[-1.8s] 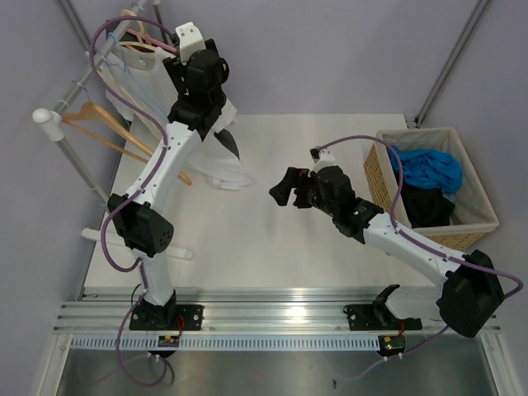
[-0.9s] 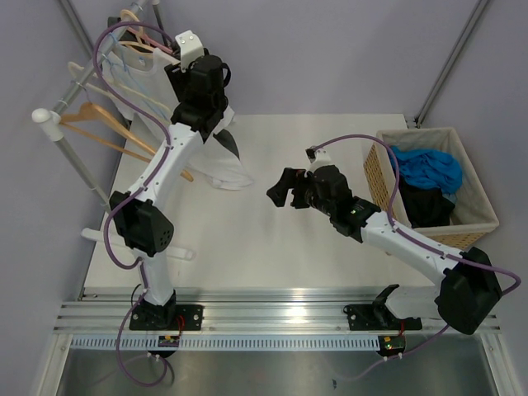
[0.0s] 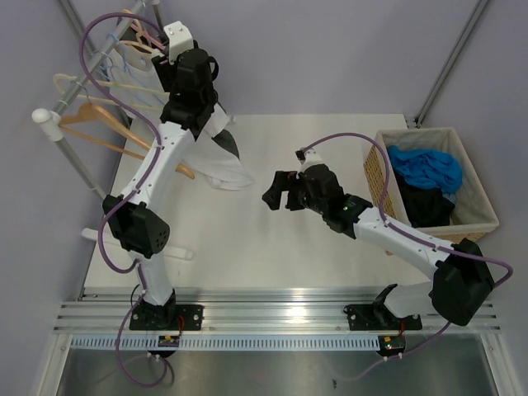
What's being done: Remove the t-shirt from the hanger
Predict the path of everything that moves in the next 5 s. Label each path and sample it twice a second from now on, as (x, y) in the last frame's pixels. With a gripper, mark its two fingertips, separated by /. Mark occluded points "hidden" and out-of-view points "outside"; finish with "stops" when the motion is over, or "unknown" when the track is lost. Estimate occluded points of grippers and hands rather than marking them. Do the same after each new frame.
white t-shirt: (182, 120) (181, 121) (181, 122) (182, 124) (181, 128) (178, 132) (178, 133) (175, 134) stops
robot's left gripper: (161, 73)/(182, 63) (156, 73)/(178, 62) (164, 69)/(168, 67) (151, 73)/(173, 62) (144, 77)/(168, 63) (131, 82)/(154, 64) (136, 80)/(157, 65) (151, 78)/(155, 75) (153, 75)/(156, 73) (155, 64)/(158, 62) (156, 71)/(159, 69)
robot's right gripper: (264, 197)/(288, 194) (262, 197)/(287, 194) (262, 198)/(286, 195) (261, 198)/(286, 195) (259, 199)/(283, 195) (258, 201)/(283, 197) (256, 203)/(281, 197) stops

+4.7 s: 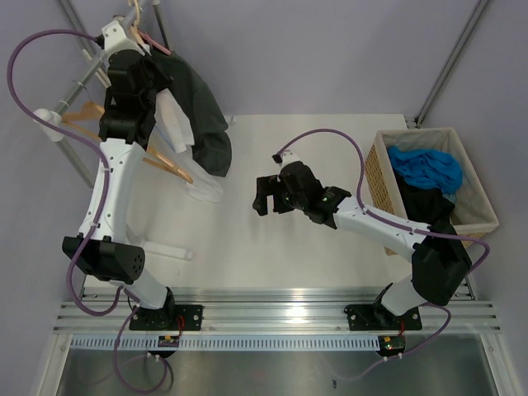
white t-shirt: (172, 133) (173, 135) (174, 139) (176, 145) (181, 147) (188, 148) (212, 170) (238, 190) (257, 202) (261, 206) (263, 209)
peach curved plastic hanger: (145, 56) (149, 64) (155, 78) (164, 86) (166, 93) (163, 99) (200, 127) (238, 152) (265, 165) (272, 172) (276, 176)
robot's left gripper: (156, 66)/(159, 64) (162, 77)/(165, 75) (169, 90)/(171, 89) (172, 96)/(174, 95) (182, 106)/(183, 106) (172, 126)/(173, 126) (190, 155)/(190, 156) (244, 177)/(244, 177) (260, 186)/(260, 186) (268, 194)/(269, 195) (271, 196)/(272, 197)
robot's right gripper: (255, 205)/(280, 199) (254, 206)/(279, 200) (254, 206)/(279, 200) (255, 206)/(280, 200) (256, 207)/(281, 200) (260, 201)/(286, 194) (300, 184)/(316, 155) (278, 163)/(297, 131) (280, 160)/(303, 138) (279, 152)/(297, 134) (288, 148)/(288, 148)

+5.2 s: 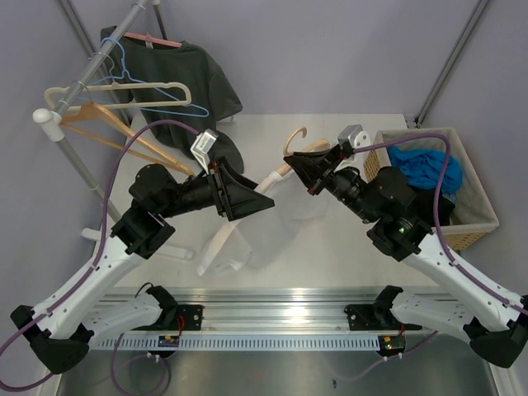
white t-shirt: (264, 210) (272, 212) (279, 204) (286, 196) (295, 193) (305, 191) (306, 195) (310, 210) (309, 222) (307, 225) (305, 226)
peach curved plastic hanger: (277, 177) (304, 168) (327, 152) (348, 137) (362, 134) (364, 135) (358, 136) (325, 148) (293, 169) (284, 179) (278, 180)
robot's left gripper: (271, 192)/(274, 201) (253, 194)/(264, 211) (250, 212)/(253, 217) (238, 210)/(238, 210) (223, 207)/(223, 207) (218, 206)/(218, 206) (215, 206)/(215, 206) (234, 191)/(253, 194) (222, 177)/(248, 187) (218, 180)/(245, 190) (254, 164)/(279, 174)
robot's right gripper: (288, 153)/(288, 153) (312, 146)/(312, 145) (327, 139)/(328, 139) (359, 119)/(359, 119) (378, 115)/(379, 115) (391, 114)/(391, 114) (399, 111)/(399, 111) (342, 114)/(342, 114) (306, 134)/(307, 134) (294, 153)/(294, 153) (287, 153)/(287, 153)

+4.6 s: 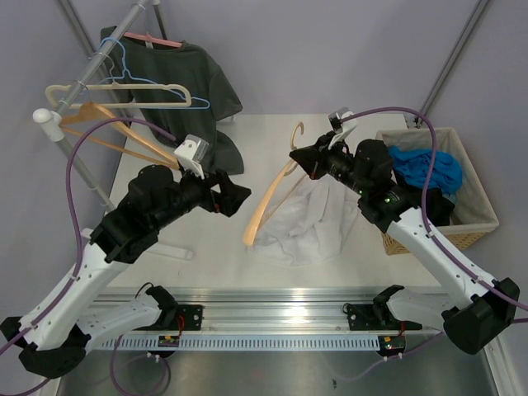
peach curved plastic hanger: (283, 181) (276, 180) (274, 179) (273, 180) (274, 182) (272, 185) (259, 188) (226, 191) (203, 188) (195, 179) (191, 175)
robot's left gripper: (225, 178)/(251, 190) (261, 169)/(283, 178) (273, 173)/(282, 177) (274, 172)/(282, 176) (272, 173)/(282, 178) (275, 177)/(278, 178) (262, 184)/(265, 185) (220, 186)/(223, 186) (196, 193)/(199, 193) (183, 169)/(186, 168) (185, 167)/(188, 166)
robot's right gripper: (293, 152)/(293, 152) (287, 152)/(287, 152) (287, 152)/(287, 152) (285, 154)/(286, 154) (284, 156)/(284, 156) (282, 158)/(287, 156) (275, 162)/(300, 153) (294, 162)/(320, 153) (297, 163)/(323, 156) (296, 165)/(322, 158) (293, 166)/(320, 159)

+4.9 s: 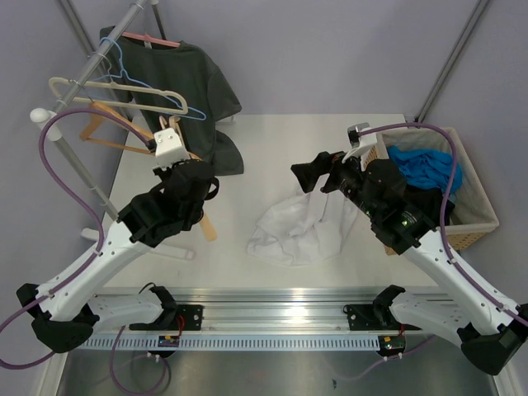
peach curved plastic hanger: (189, 172) (199, 184) (206, 189) (211, 190) (207, 177) (199, 174) (181, 163) (162, 152) (146, 143) stops
brown wooden hanger: (125, 134) (117, 134) (116, 136) (116, 136) (116, 136) (115, 137) (115, 139) (114, 140) (114, 142) (119, 141) (123, 140)
cream plastic hanger: (119, 96) (121, 96) (122, 96) (121, 95) (118, 96) (118, 94) (120, 92) (123, 89) (125, 87) (129, 88) (133, 89)
robot's left gripper: (183, 166)/(186, 165) (194, 179)/(197, 178) (199, 182)/(202, 181) (209, 186)/(212, 185) (202, 171)/(204, 169) (193, 174)/(196, 173) (162, 164)/(164, 163) (141, 142)/(144, 140) (137, 136)/(140, 134) (146, 128)/(149, 126) (143, 137)/(146, 135)
robot's right gripper: (293, 166)/(320, 159) (292, 166)/(319, 159) (292, 166)/(318, 159) (291, 166)/(318, 159) (291, 166)/(318, 159) (291, 166)/(318, 160) (289, 167)/(316, 161) (287, 170)/(314, 164) (285, 173)/(312, 166) (282, 176)/(308, 170) (281, 176)/(307, 170)

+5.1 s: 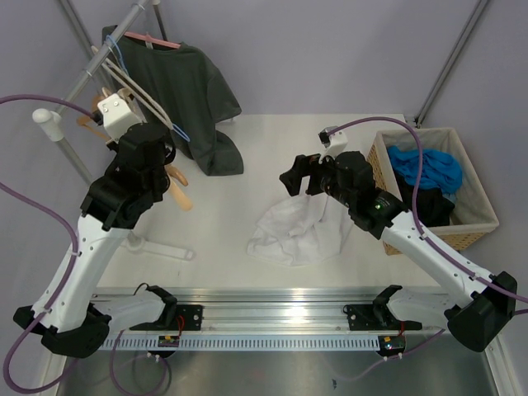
peach curved plastic hanger: (147, 147) (147, 153) (162, 156) (174, 158) (191, 161) (205, 162) (163, 151) (125, 161) (119, 154) (126, 138) (130, 122)
brown wooden hanger: (125, 140) (125, 141) (125, 137) (124, 130) (122, 125) stops
cream plastic hanger: (134, 89) (136, 86) (131, 85) (127, 85) (126, 85) (126, 85) (128, 84) (129, 83) (131, 83) (134, 80) (138, 80)
robot's left gripper: (142, 138)/(144, 137) (135, 152)/(138, 151) (159, 156)/(162, 155) (171, 156)/(174, 155) (184, 158)/(187, 157) (204, 159)/(207, 159) (155, 154)/(158, 154) (115, 168)/(118, 168) (114, 153)/(117, 152) (116, 138)/(119, 137) (124, 122)/(127, 120)

